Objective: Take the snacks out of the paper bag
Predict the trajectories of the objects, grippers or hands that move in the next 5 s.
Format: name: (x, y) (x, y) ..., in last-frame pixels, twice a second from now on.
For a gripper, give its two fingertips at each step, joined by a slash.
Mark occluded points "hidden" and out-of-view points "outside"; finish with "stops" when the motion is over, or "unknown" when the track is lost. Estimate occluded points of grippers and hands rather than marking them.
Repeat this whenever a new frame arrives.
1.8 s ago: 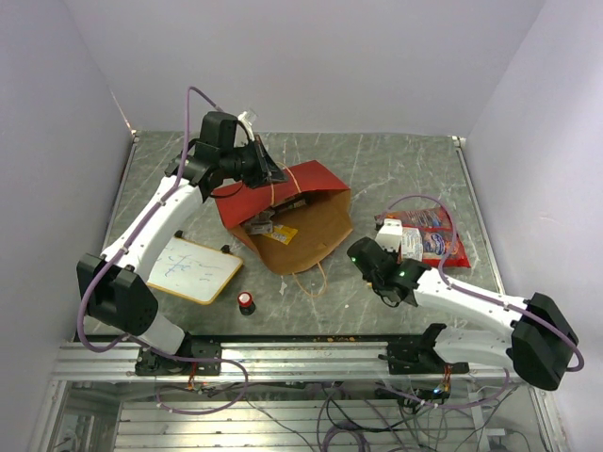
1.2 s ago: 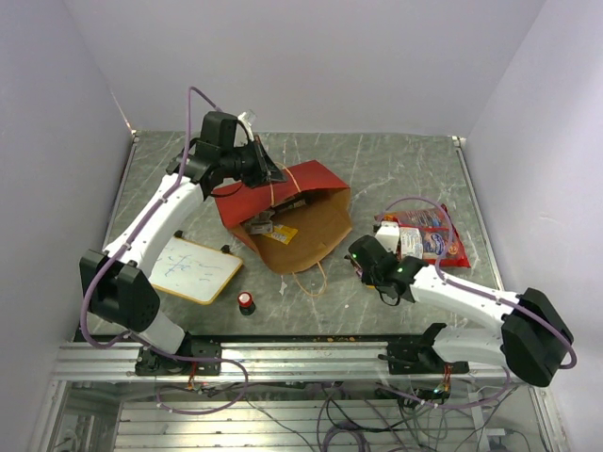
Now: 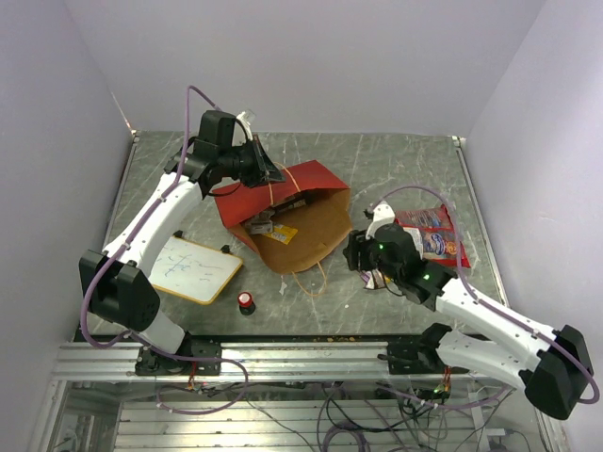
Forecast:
red paper bag: (285, 217) (285, 217) (284, 216) (282, 213) (277, 209) stops
silver-blue snack packet: (259, 226) (259, 226) (259, 226) hidden (258, 224) (265, 223) (281, 223) (296, 226) (320, 247) (338, 273) (344, 290)
yellow snack packet: (280, 233) (280, 233) hidden hidden hidden hidden (278, 214) stops
brown snack packet: (288, 203) (288, 203) (285, 202) (280, 200) (274, 197) (271, 196) (275, 198) stops
robot's left gripper: (285, 179)/(285, 179) (285, 178)/(285, 178) (284, 171)/(284, 171) (286, 169)/(286, 169) (286, 171)/(286, 171) (279, 175)/(279, 175) (274, 180)/(274, 180) (275, 183)/(275, 183) (274, 185)/(274, 185) (273, 187)/(273, 187) (272, 192)/(272, 192)
robot's right gripper: (345, 250)/(362, 246) (280, 236)/(294, 228) (267, 230)/(284, 225) (260, 223)/(278, 221) (259, 221)/(266, 220) (270, 221)/(271, 221) (282, 222)/(284, 221) (295, 220)/(296, 219) (320, 241)/(322, 241) (351, 279)/(352, 278) (353, 287)/(354, 286)

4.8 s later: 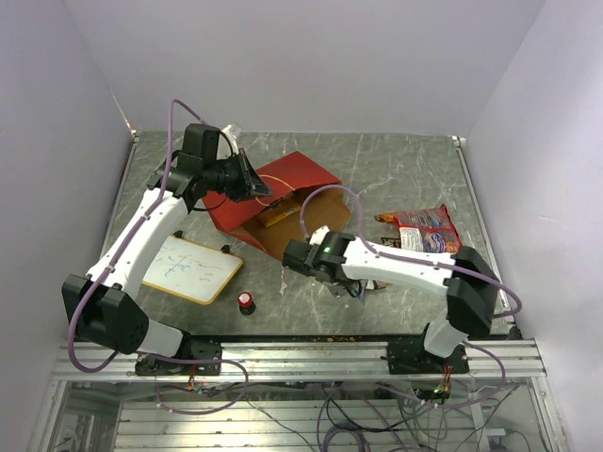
red paper bag: (279, 206) (279, 206) (278, 206) (277, 207) (274, 214) (272, 220) stops
robot's left gripper: (272, 192)/(272, 192) (271, 192)/(271, 192) (269, 191)/(269, 191) (267, 192)/(267, 192) (265, 190)/(265, 190) (270, 180)/(270, 180) (270, 178)/(270, 178) (266, 182)/(266, 182) (262, 186)/(262, 186) stops
robot's right gripper: (352, 287)/(353, 286) (349, 290)/(354, 287) (326, 286)/(337, 278) (288, 265)/(298, 246) (281, 258)/(281, 237) (271, 246)/(270, 227) (267, 234)/(267, 217) (267, 225)/(267, 222) (264, 227)/(264, 225) (256, 241)/(256, 240) (286, 242)/(287, 240)

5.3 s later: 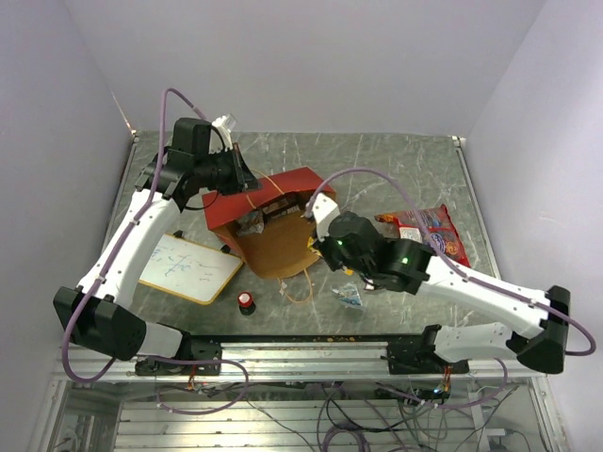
yellow snack packet: (329, 257) (359, 294) stops
robot's right gripper: (318, 246)/(319, 245) (354, 273)/(355, 273) (357, 275)/(359, 275) (353, 273)/(364, 272) (326, 267)/(340, 263) (290, 251)/(298, 236) (274, 248)/(273, 233) (271, 243)/(270, 229) (275, 235)/(275, 214) (277, 228)/(276, 209) (275, 217)/(275, 208)

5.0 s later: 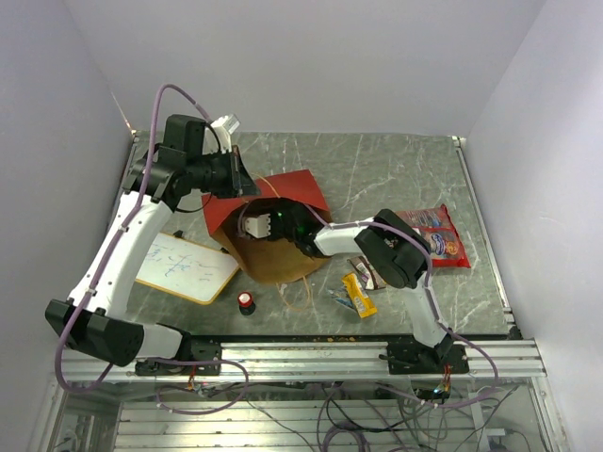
brown snack packet: hidden hidden hidden hidden hidden (356, 263) hidden hidden hidden (362, 278) (362, 277)
robot's left gripper: (261, 192)/(261, 192) (261, 195)/(261, 195) (265, 192)/(265, 192) (265, 194)/(265, 194) (263, 193)/(263, 193) (262, 193)/(262, 193) (262, 194)/(262, 194) (259, 195)/(259, 195) (258, 193)/(258, 193) (259, 204)/(259, 204) (266, 203)/(266, 203)
robot's right gripper: (275, 217)/(275, 208) (276, 213)/(276, 211) (269, 233)/(269, 230) (269, 248)/(269, 245) (289, 251)/(289, 248) (343, 259)/(346, 257) (363, 266)/(366, 265) (359, 268)/(361, 267) (352, 269)/(354, 268) (346, 269)/(352, 267) (338, 256)/(364, 246)

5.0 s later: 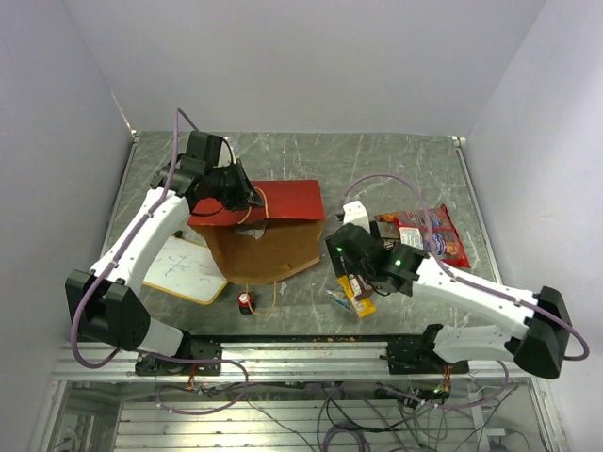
red paper bag: (260, 230) (276, 227) (282, 227) (282, 227) (280, 228) (275, 229) (269, 228) (268, 223) stops
light blue snack packet: (252, 228) (264, 232) (265, 233) (265, 233) (268, 233) hidden hidden hidden hidden (264, 229) (272, 229)
robot's left gripper: (265, 203)/(265, 203) (294, 197)/(294, 197) (292, 203)/(292, 203) (290, 205)/(290, 205) (290, 200)/(290, 200) (294, 183)/(294, 183) (293, 188)/(293, 188) (288, 195)/(288, 195) (277, 192)/(277, 192) (269, 190)/(269, 190) (269, 189)/(269, 189)
robot's right gripper: (339, 258)/(365, 249) (302, 240)/(325, 223) (282, 278)/(290, 256) (272, 259)/(283, 244) (270, 242)/(287, 229) (259, 238)/(279, 223) (246, 238)/(266, 221) (256, 224)/(262, 219) (258, 224)/(262, 220) (271, 232)/(275, 228) (279, 234)/(283, 230)

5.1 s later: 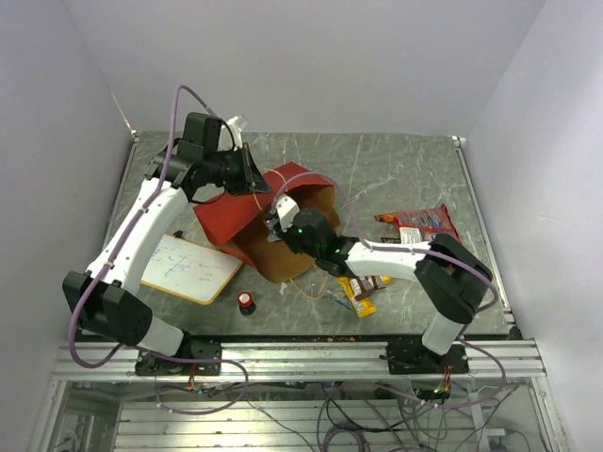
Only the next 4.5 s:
red paper bag: (269, 220) (269, 218) (265, 203) (260, 187) (253, 178) stops
light blue snack packet: (274, 229) (309, 219) (328, 211) (344, 205) (362, 223) (371, 249) hidden hidden (389, 297) (396, 305)
robot's left gripper: (271, 189)/(271, 189) (284, 173)/(284, 173) (289, 144)/(289, 144) (238, 140)/(238, 140) (215, 146)/(233, 127) (200, 137)/(221, 119) (211, 145)/(240, 141) (201, 149)/(234, 151) (201, 141)/(235, 145) (201, 123)/(235, 122)
robot's right gripper: (282, 233)/(287, 228) (317, 227)/(323, 223) (332, 215)/(339, 211) (345, 210)/(352, 206) (360, 231)/(367, 231) (369, 267)/(375, 269) (364, 275)/(370, 277) (358, 276)/(378, 283) (351, 225)/(383, 232) (358, 170)/(402, 174)

